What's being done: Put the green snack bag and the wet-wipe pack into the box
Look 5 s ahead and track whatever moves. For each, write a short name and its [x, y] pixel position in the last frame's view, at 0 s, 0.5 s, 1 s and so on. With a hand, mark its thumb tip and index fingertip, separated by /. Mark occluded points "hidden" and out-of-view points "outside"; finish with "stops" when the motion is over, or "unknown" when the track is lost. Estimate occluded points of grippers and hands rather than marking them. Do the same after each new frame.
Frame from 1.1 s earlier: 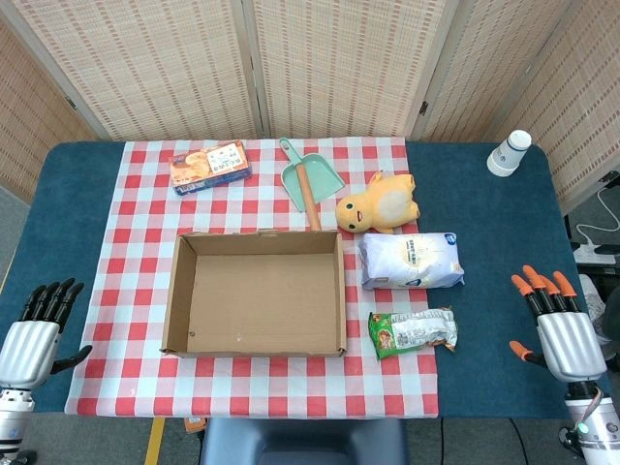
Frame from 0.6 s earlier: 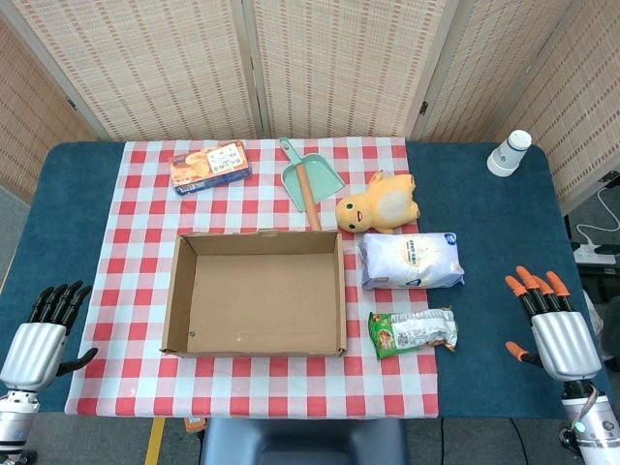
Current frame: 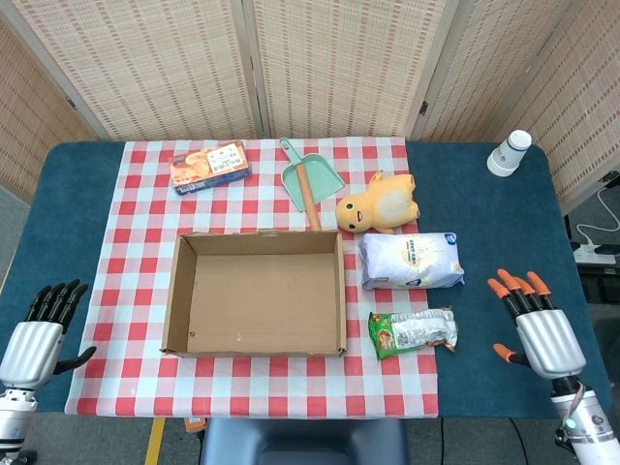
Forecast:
green snack bag: [413, 332] [413, 332] [413, 332] [413, 332] [412, 331] [409, 327] [370, 316] [282, 287] [276, 292] [286, 304] [294, 308]
left robot hand: [95, 348]/[87, 285] [86, 346]/[76, 283] [84, 346]/[74, 282] [81, 344]/[69, 281] [82, 343]/[70, 281] [82, 343]/[70, 281] [80, 344]/[68, 282] [75, 344]/[63, 281] stops
right robot hand: [495, 346]/[489, 281] [464, 349]/[449, 297] [443, 350]/[428, 304] [433, 347]/[418, 304] [432, 347]/[420, 310] [434, 349]/[424, 312] [400, 333]/[385, 298] [319, 294]/[295, 262] [303, 288]/[271, 246] [341, 274]/[308, 218] [408, 260]/[382, 193]

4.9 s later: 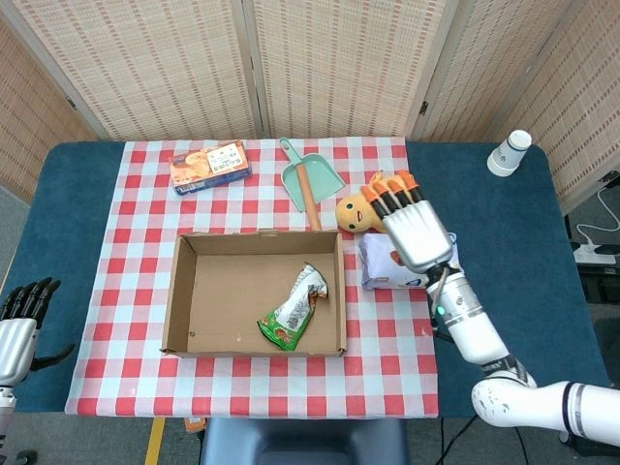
lavender wet-wipe pack: [411, 261] [411, 261] [411, 261] [411, 261] [410, 259] [407, 248] [364, 231] [285, 263] [263, 277] [267, 280] [268, 281]
right robot hand: [392, 254]/[363, 188] [436, 276]/[417, 209] [429, 284]/[410, 223] [422, 283]/[404, 226] [413, 280]/[397, 232] [411, 269]/[398, 224] [371, 258]/[352, 209] [302, 288]/[270, 240] [279, 299]/[247, 255] [277, 296]/[237, 240] [356, 258]/[331, 190]

